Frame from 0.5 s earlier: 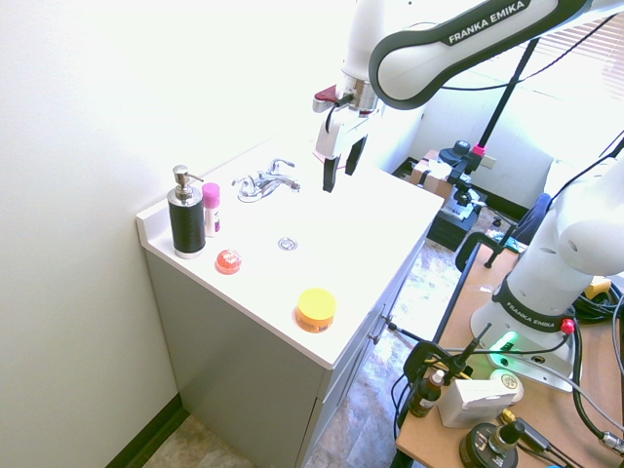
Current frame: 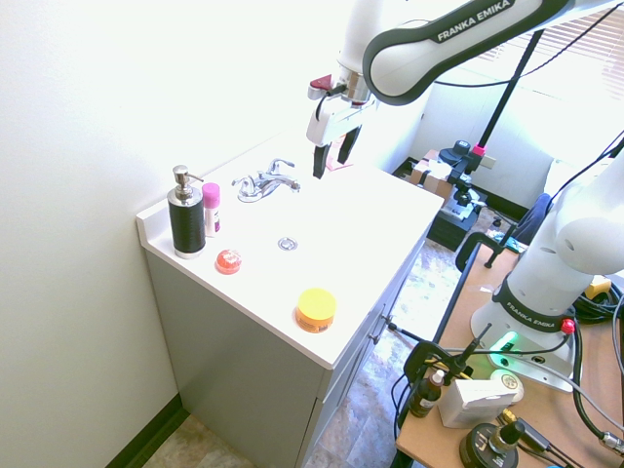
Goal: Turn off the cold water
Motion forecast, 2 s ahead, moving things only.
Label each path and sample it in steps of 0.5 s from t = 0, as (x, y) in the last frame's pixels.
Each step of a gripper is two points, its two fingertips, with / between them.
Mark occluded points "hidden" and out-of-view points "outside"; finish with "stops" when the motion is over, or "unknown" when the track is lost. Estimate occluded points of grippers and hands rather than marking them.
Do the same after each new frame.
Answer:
robot gripper: (318, 177)/(341, 163) (292, 166)/(317, 152) (290, 170)/(315, 159) (293, 167)/(319, 155) (293, 160)/(319, 148)

